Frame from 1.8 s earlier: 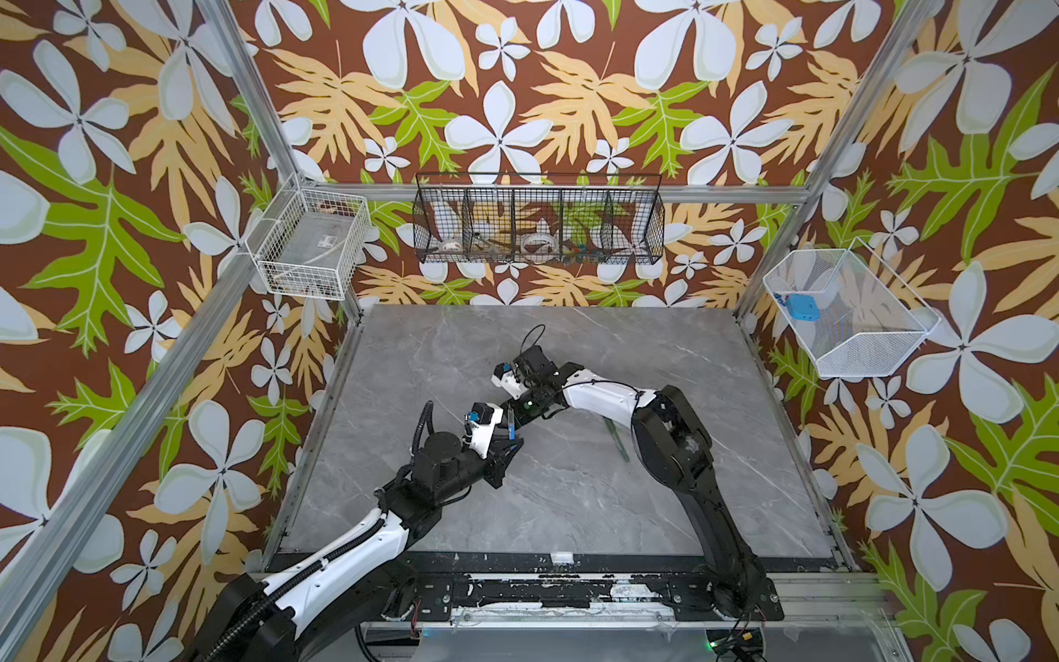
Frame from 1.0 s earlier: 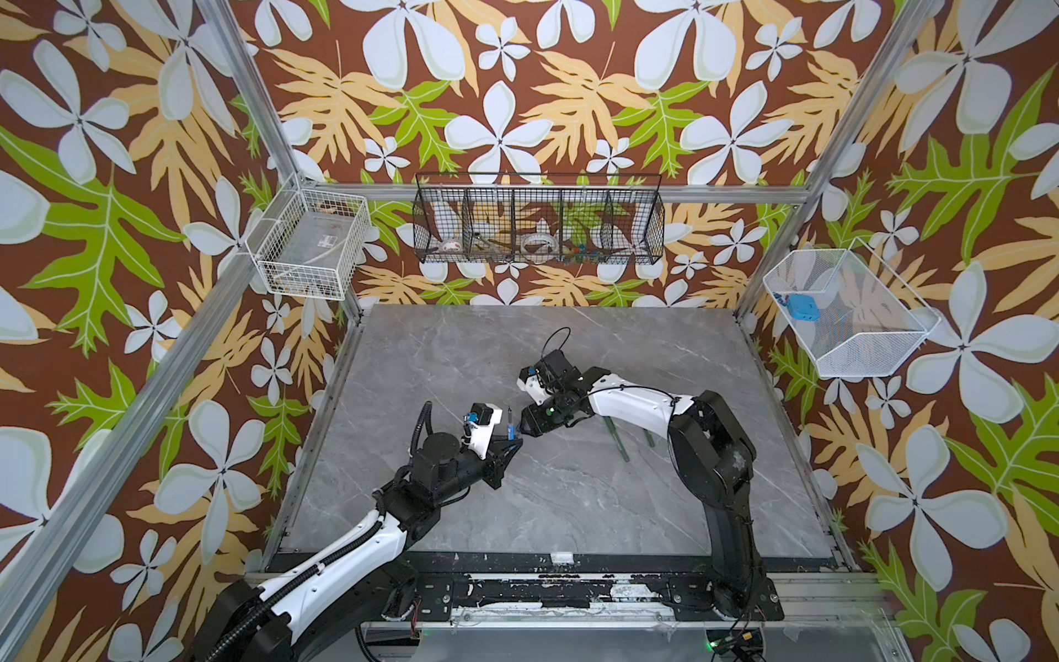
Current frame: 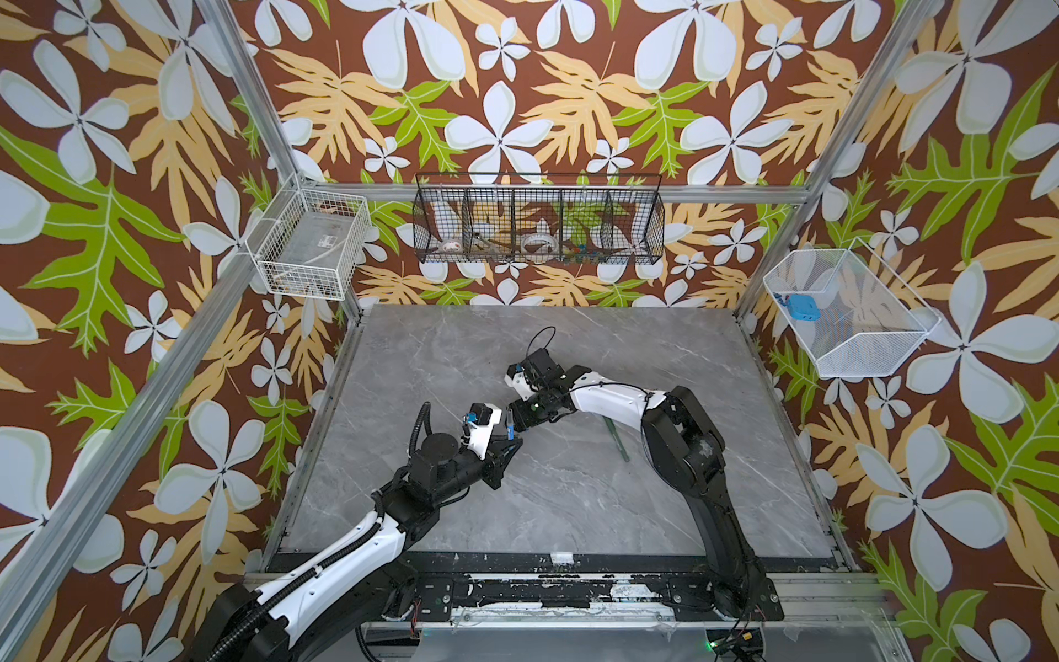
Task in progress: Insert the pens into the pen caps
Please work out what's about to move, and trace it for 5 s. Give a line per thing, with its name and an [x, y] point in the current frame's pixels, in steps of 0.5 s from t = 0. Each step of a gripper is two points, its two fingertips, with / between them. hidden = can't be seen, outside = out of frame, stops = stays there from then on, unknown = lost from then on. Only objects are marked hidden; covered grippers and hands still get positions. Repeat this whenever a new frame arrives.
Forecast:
blue pen cap: hidden hidden hidden hidden hidden [544, 399] [548, 396] [524, 398] [513, 404] [510, 409] [510, 413]
robot's right gripper: [506, 426]/[524, 419] [511, 426]/[526, 417] [516, 425]/[526, 417] [523, 422]/[527, 419] [530, 416]/[531, 415] [539, 398]/[540, 397] [553, 394]/[554, 393] [523, 392]/[523, 391] [513, 401]/[513, 400] stops

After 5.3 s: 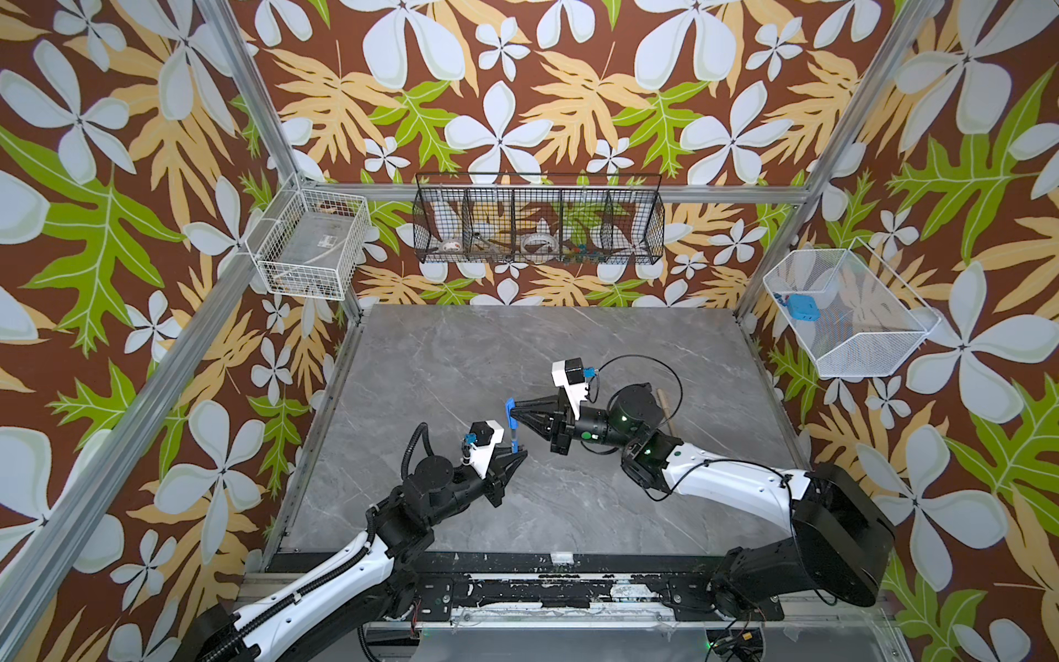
robot's right gripper: [512, 412]/[512, 411] [511, 412]/[512, 410] [515, 417]/[517, 411] [521, 418]/[523, 410] [515, 411]/[522, 391] [509, 416]/[516, 397] [506, 413]/[511, 398] [506, 410]/[508, 404] [510, 411]/[511, 409] stops

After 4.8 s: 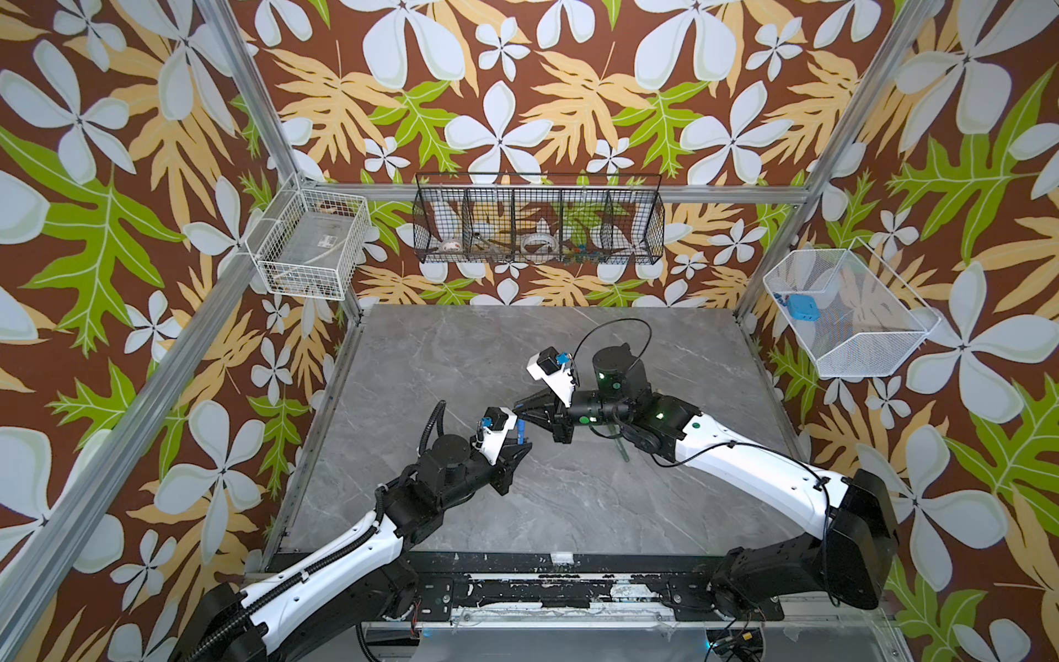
blue pen: [521, 430] [520, 434] [520, 438] [537, 421] [556, 413] [553, 424] [557, 426] [561, 427] stops
blue pen cap: [520, 414] [523, 418] [526, 423] [542, 406] [557, 398] [553, 409] [558, 410] [563, 409] stops
robot's left gripper: [526, 441]/[530, 445] [524, 430]/[528, 433] [516, 443]/[520, 447] [542, 427]/[545, 431] [562, 430]/[565, 434] [560, 441]/[563, 445] [567, 445]/[570, 449] [564, 438]/[570, 447] [566, 442]/[569, 447] stops
robot's right gripper: [514, 415]/[515, 413] [520, 412]/[520, 411] [523, 427]/[524, 425] [541, 402]/[542, 401] [565, 398]/[571, 387] [564, 411]/[571, 396] [553, 418]/[556, 406] [555, 413]/[555, 411] stops

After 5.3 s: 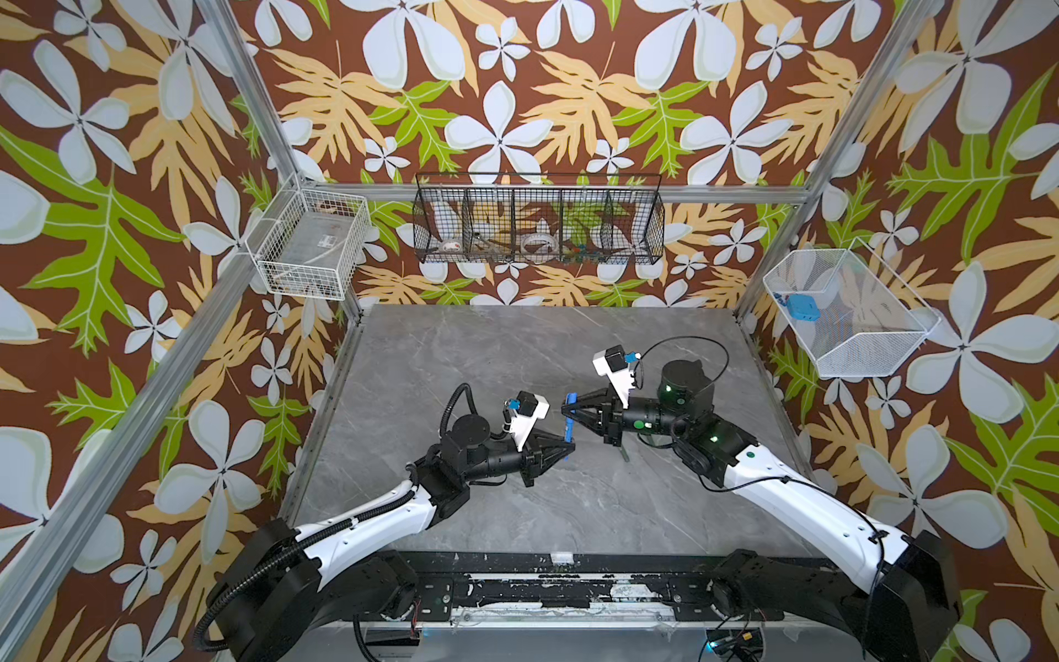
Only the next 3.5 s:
blue pen: [569, 427] [566, 425] [566, 419] [585, 425] [590, 440] [584, 454] stops
blue pen cap: [571, 407] [568, 407] [571, 402] [587, 407] [588, 420] [579, 434] stops
robot's left gripper: [572, 443]/[574, 447] [569, 444]/[572, 447] [568, 429]/[571, 433] [545, 412]/[564, 436] [465, 409]/[505, 414] [427, 410]/[469, 404] [374, 428]/[418, 413] [382, 414]/[424, 402]
robot's right gripper: [563, 408]/[564, 406] [562, 398]/[562, 397] [566, 394]/[566, 393] [591, 376]/[592, 375] [582, 422]/[584, 422] [576, 425]/[586, 424] [629, 393]/[663, 389] [679, 419]/[718, 424]

